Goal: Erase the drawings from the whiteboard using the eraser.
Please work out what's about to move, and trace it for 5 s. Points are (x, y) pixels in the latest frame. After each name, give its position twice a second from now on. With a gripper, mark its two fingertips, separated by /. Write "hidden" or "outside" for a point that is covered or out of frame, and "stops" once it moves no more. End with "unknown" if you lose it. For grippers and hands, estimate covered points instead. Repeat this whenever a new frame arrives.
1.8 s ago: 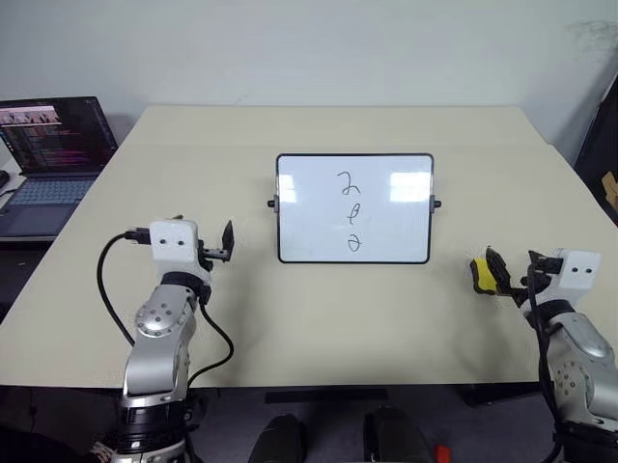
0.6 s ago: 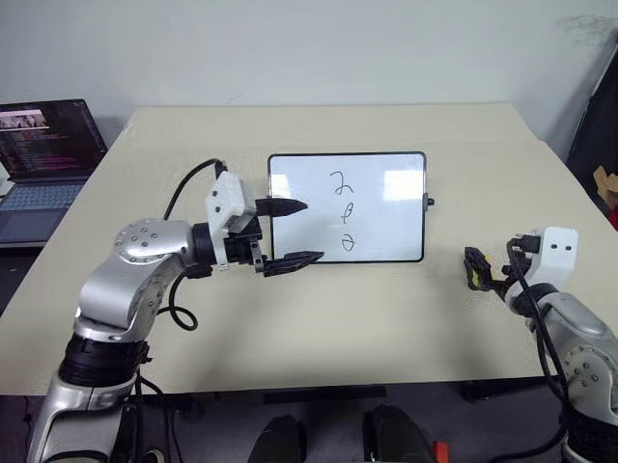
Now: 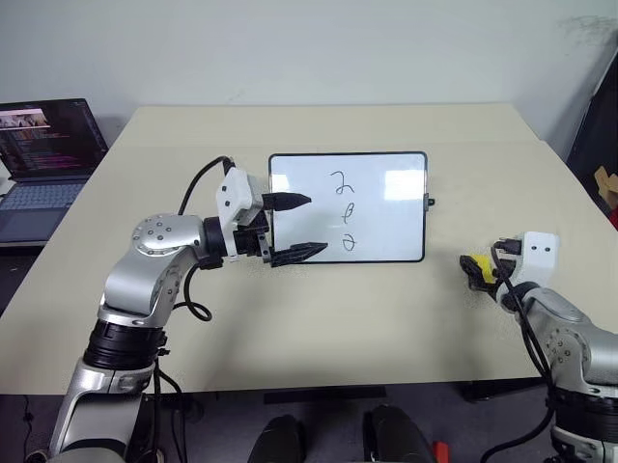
yellow and black eraser: (480, 272) (480, 272) (451, 255) (399, 225) (350, 191) (334, 177) (336, 186) (337, 194) (338, 191) (334, 179) (340, 174)
left gripper: (312, 200)/(328, 244) (315, 203)/(331, 248) (283, 190)/(310, 224) (263, 179)/(296, 205) (263, 177)/(297, 201) (265, 177)/(300, 202) (267, 177)/(301, 202) (269, 177)/(303, 203) (271, 177)/(305, 203) (275, 181)/(308, 207) (272, 184)/(306, 209)
right gripper: (460, 257)/(502, 251) (460, 259)/(491, 257) (432, 248)/(459, 242) (382, 222)/(404, 212) (336, 192)/(354, 179) (324, 182)/(341, 169) (325, 191)/(342, 177) (327, 199)/(343, 186) (328, 196)/(344, 182) (325, 183)/(341, 170) (330, 179)/(347, 166)

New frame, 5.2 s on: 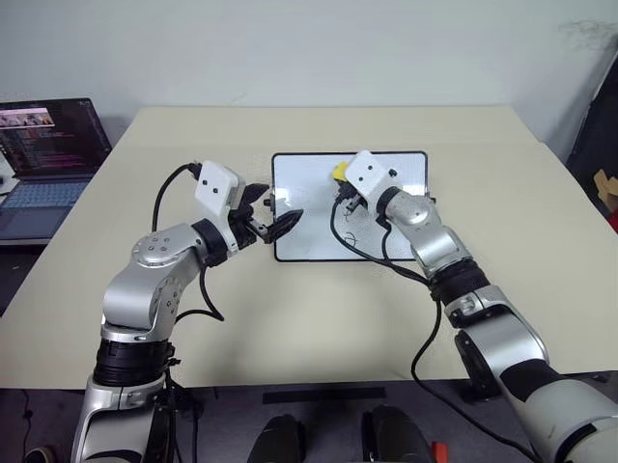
yellow and black eraser: (346, 175) (361, 202) (374, 233) (380, 240) (357, 186) (352, 195) (346, 218) (346, 206) (348, 189) (348, 200) (395, 264)
left gripper: (269, 185)/(303, 209) (264, 197)/(297, 220) (259, 210)/(292, 232) (259, 221)/(291, 243) (270, 202)/(302, 227) (269, 200)/(301, 225) (269, 199)/(301, 224) (269, 201)/(301, 226) (267, 204)/(299, 229) (267, 205)/(299, 230) (261, 225)/(293, 247)
right gripper: (335, 179)/(352, 166) (349, 206)/(365, 192) (361, 237)/(375, 220) (364, 244)/(379, 225) (344, 190)/(358, 172) (340, 200)/(353, 183) (336, 224)/(345, 206) (336, 212)/(346, 194) (336, 193)/(349, 176) (335, 204)/(348, 186) (374, 267)/(393, 252)

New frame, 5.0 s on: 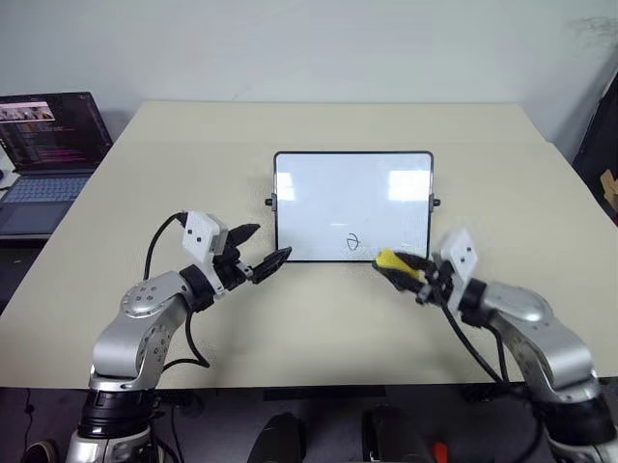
yellow and black eraser: (395, 264) (401, 285) (358, 219) (348, 231) (354, 247) (369, 238) (333, 244) (329, 249) (393, 243) (455, 235) (476, 248)
left gripper: (261, 225)/(293, 247) (265, 238)/(294, 263) (267, 230)/(295, 257) (267, 229)/(296, 257) (267, 230)/(296, 257) (267, 233)/(295, 260) (268, 233)/(296, 260) (270, 234)/(298, 261) (283, 233)/(310, 262) (318, 229)/(339, 266) (319, 232)/(343, 268)
right gripper: (374, 267)/(393, 252) (385, 288)/(397, 270) (346, 224)/(355, 205) (338, 237)/(346, 219) (343, 253)/(351, 236) (360, 245)/(366, 227) (324, 252)/(329, 234) (321, 256)/(323, 238) (382, 249)/(388, 231) (440, 237)/(461, 224) (447, 246)/(475, 236)

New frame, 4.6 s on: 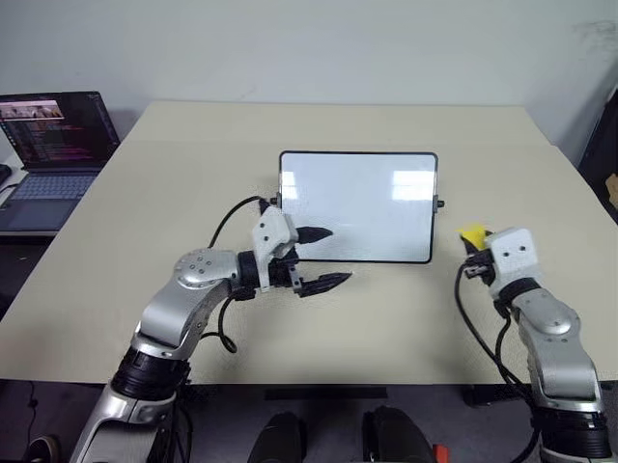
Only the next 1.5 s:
yellow and black eraser: (475, 239) (476, 250) (476, 261) (477, 269)
left gripper: (333, 232)/(352, 274) (316, 231)/(341, 266) (299, 230)/(329, 259) (267, 239)/(305, 256)
right gripper: (463, 239)/(486, 231) (443, 248)/(472, 237) (423, 256)/(458, 244) (418, 279)/(462, 267)

